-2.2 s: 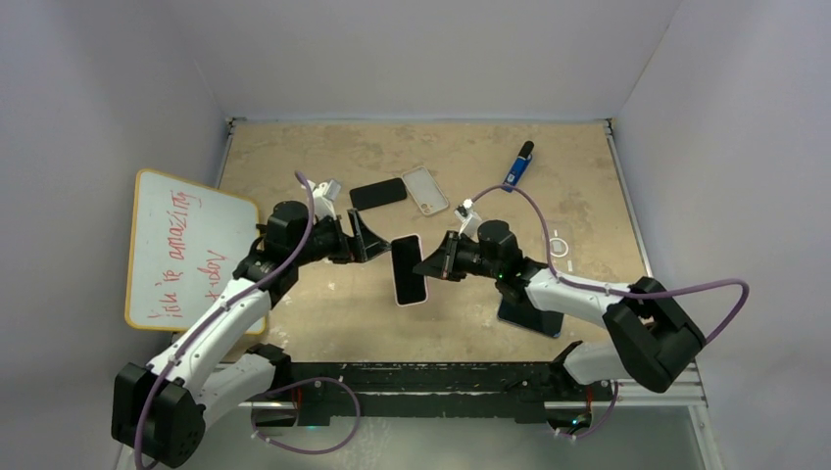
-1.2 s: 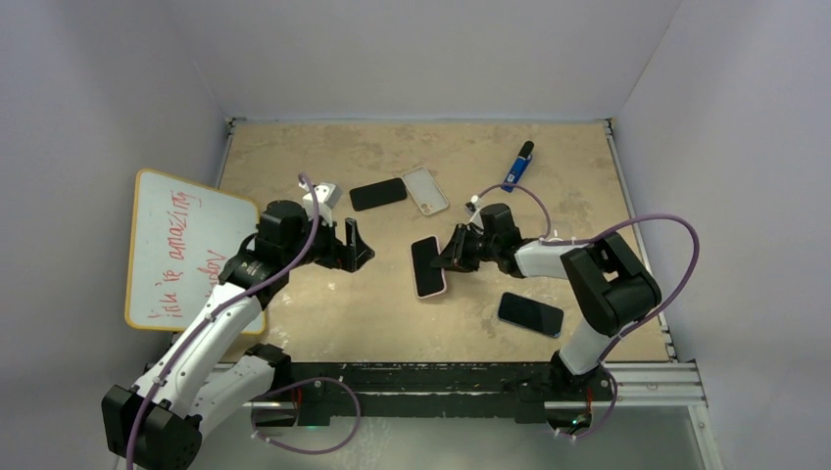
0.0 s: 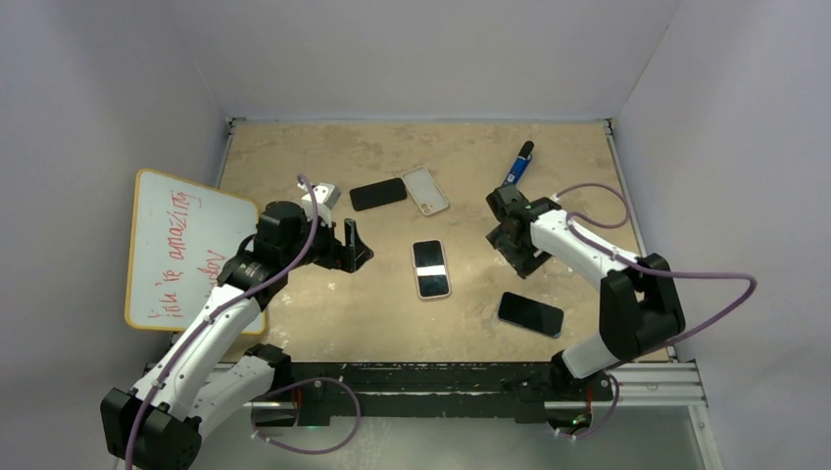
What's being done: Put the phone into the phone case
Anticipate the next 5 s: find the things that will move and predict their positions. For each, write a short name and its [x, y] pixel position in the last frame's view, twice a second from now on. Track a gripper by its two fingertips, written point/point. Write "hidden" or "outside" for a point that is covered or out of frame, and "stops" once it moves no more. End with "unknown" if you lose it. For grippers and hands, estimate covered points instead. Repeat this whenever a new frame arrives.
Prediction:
black phone with blue edge: [531, 314] [531, 314] [529, 314] [517, 310] [506, 307] [497, 305] stops
robot's right gripper: [500, 248]/[521, 271] [542, 283]/[560, 314] [545, 292]/[564, 324] [529, 290]/[549, 321] [500, 296]/[525, 322] [491, 276]/[523, 285] [520, 242]/[553, 249] [512, 226]/[539, 230] [477, 266]/[507, 249] [473, 299]/[495, 272] [476, 311]/[496, 285]

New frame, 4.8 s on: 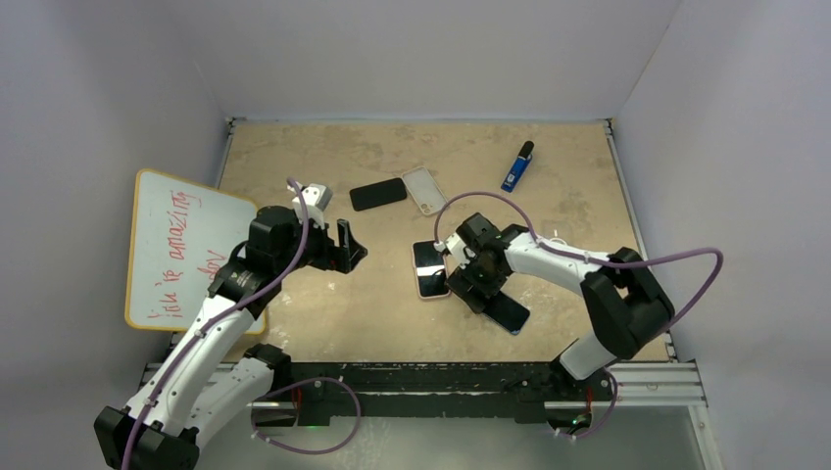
black phone with blue edge: [497, 305] [497, 305] [487, 285] [485, 273] [486, 273] [487, 276] [488, 278] [492, 279] [490, 280] [484, 282] [482, 282]
translucent grey phone case: [425, 191] [425, 191] [425, 191] [425, 191] [425, 191] [425, 191] [427, 190] [435, 191] [425, 205] [396, 253] [386, 302]
robot's left gripper: [334, 240]/[365, 250] [332, 240]/[364, 249] [326, 238]/[359, 241] [368, 207]/[395, 202] [395, 210]/[417, 204] [406, 206]/[423, 201] [417, 200]/[430, 197] [422, 202]/[423, 202] [407, 208]/[408, 209] [380, 238]/[381, 239] [375, 285]/[375, 286]
robot's right gripper: [475, 310]/[495, 283] [477, 308]/[495, 286] [466, 281]/[487, 266] [470, 263]/[495, 256] [469, 262]/[495, 259] [472, 266]/[497, 263] [471, 273]/[506, 270] [478, 275]/[503, 273] [476, 276]/[501, 275] [470, 277]/[494, 275] [468, 277]/[492, 275]

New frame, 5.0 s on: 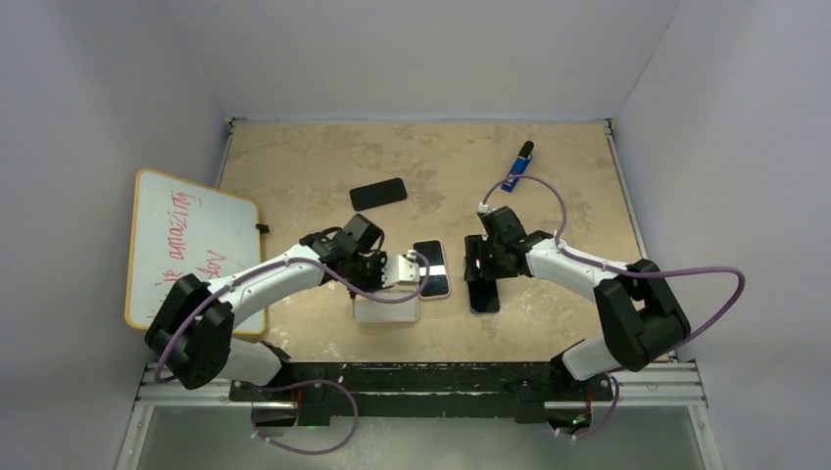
black phone with blue edge: [482, 282] [483, 283] [480, 287] [469, 289] [444, 297] [411, 306] [399, 314] [404, 318] [406, 319] stops
translucent grey phone case: [386, 306] [399, 327] [404, 326] [404, 325] [404, 325] [404, 325] [404, 325] [405, 324] [406, 323] stops
robot's left gripper: [375, 288]/[375, 290] [391, 305]/[391, 307] [411, 271]/[415, 308] [360, 231]/[391, 246] [351, 258]/[375, 256] [353, 268]/[376, 264] [350, 269]/[374, 265] [353, 277]/[372, 271] [372, 297]/[385, 294] stops
robot's right gripper: [468, 277]/[492, 275] [469, 278]/[493, 276] [470, 280]/[493, 277] [455, 285]/[476, 276] [429, 295]/[446, 279] [387, 321]/[396, 295] [390, 326]/[393, 299] [395, 329]/[398, 302] [397, 324]/[404, 298] [397, 324]/[410, 297] [408, 319]/[430, 300]

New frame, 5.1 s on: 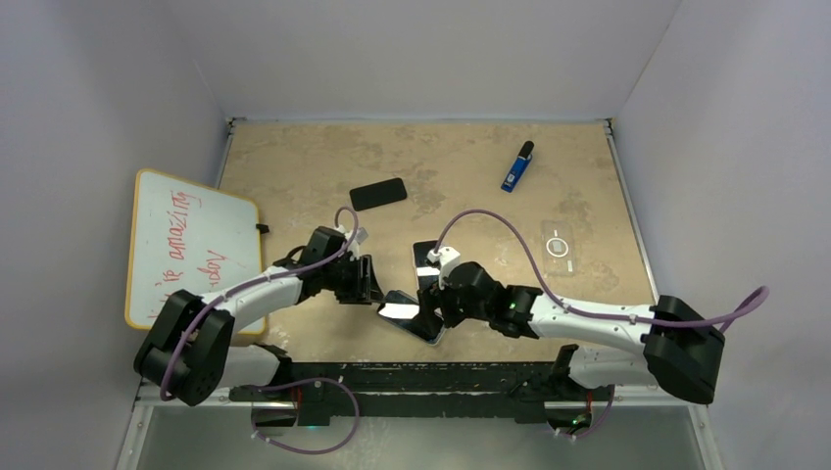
black phone with blue edge: [412, 317] [414, 317] [415, 317] [415, 318] [415, 318] [416, 318] [417, 318] [415, 321] [412, 327] [411, 310] [410, 291]
translucent grey phone case: [412, 319] [414, 319] [415, 319] [415, 319] [415, 319] [416, 319] [417, 319] [415, 322] [412, 328] [411, 310] [410, 291]
robot's left gripper: [372, 300]/[385, 299] [370, 303]/[384, 303] [377, 307]/[385, 306] [382, 307]/[385, 307] [374, 308]/[386, 308] [377, 314]/[388, 314] [383, 316]/[389, 316] [385, 317]/[389, 317] [387, 321]/[390, 321] [390, 323]/[394, 322] [388, 278]/[406, 282]
robot's right gripper: [417, 320]/[439, 305] [442, 315]/[457, 309] [444, 324]/[453, 322] [442, 322]/[447, 321] [441, 324]/[449, 323] [439, 326]/[452, 324] [419, 314]/[435, 308] [417, 321]/[430, 319] [407, 316]/[415, 317] [409, 316]/[409, 316] [411, 279]/[411, 279]

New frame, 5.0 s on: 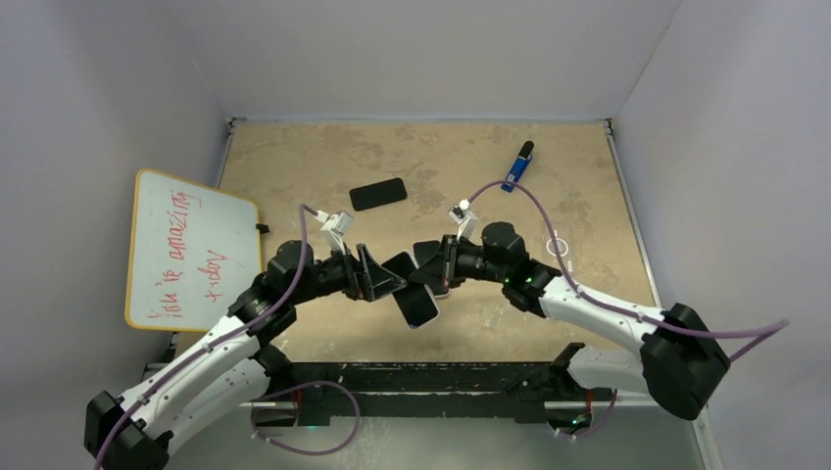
black phone with blue edge: [410, 290] [413, 276] [410, 273] [406, 280] [404, 282] [405, 287] [409, 293] [408, 296] [408, 289] [407, 258] [409, 259]
translucent grey phone case: [410, 290] [413, 276] [410, 273] [406, 280] [404, 282] [405, 287] [409, 293] [408, 296] [408, 289] [407, 258] [409, 259]
robot's left gripper: [388, 277]/[405, 281] [391, 275]/[406, 281] [396, 266]/[405, 274] [399, 267]/[399, 268] [397, 267]/[400, 272] [394, 258]/[396, 260] [397, 263]/[398, 264] [399, 266]/[400, 267] [393, 258]/[401, 266] [397, 274]/[405, 280] [400, 280]/[401, 280]
robot's right gripper: [411, 277]/[411, 277] [417, 262]/[417, 262] [414, 258]/[415, 258] [410, 267]/[410, 267] [405, 268]/[405, 268] [408, 275]/[408, 275] [409, 280]/[409, 278] [406, 285]/[407, 280] [408, 280]/[408, 280] [410, 249]/[410, 248] [412, 250]/[412, 250]

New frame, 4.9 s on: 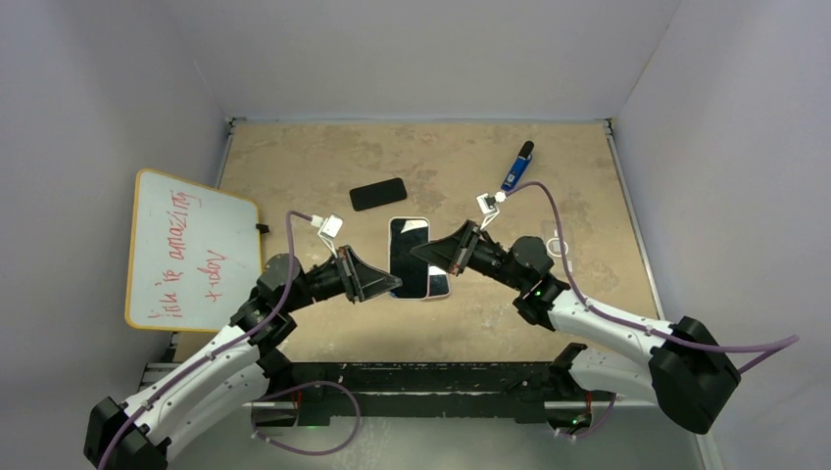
black phone with blue edge: [409, 258] [406, 262] [424, 235] [436, 213] [442, 208] stops
translucent grey phone case: [409, 258] [406, 262] [424, 235] [436, 213] [442, 208] stops
robot's left gripper: [400, 280]/[401, 280] [392, 280]/[400, 282] [373, 265]/[399, 275] [360, 263]/[390, 278] [356, 260]/[386, 277] [353, 259]/[384, 275] [349, 257]/[381, 273] stops
robot's right gripper: [412, 249]/[412, 249] [410, 253]/[410, 253] [429, 225]/[429, 225] [441, 201]/[442, 201] [443, 201]/[444, 202] [448, 198]/[459, 203] [453, 205]/[453, 205] [435, 224]/[435, 224] [458, 206]/[463, 207] [512, 216]/[527, 217] [528, 230]/[544, 233]

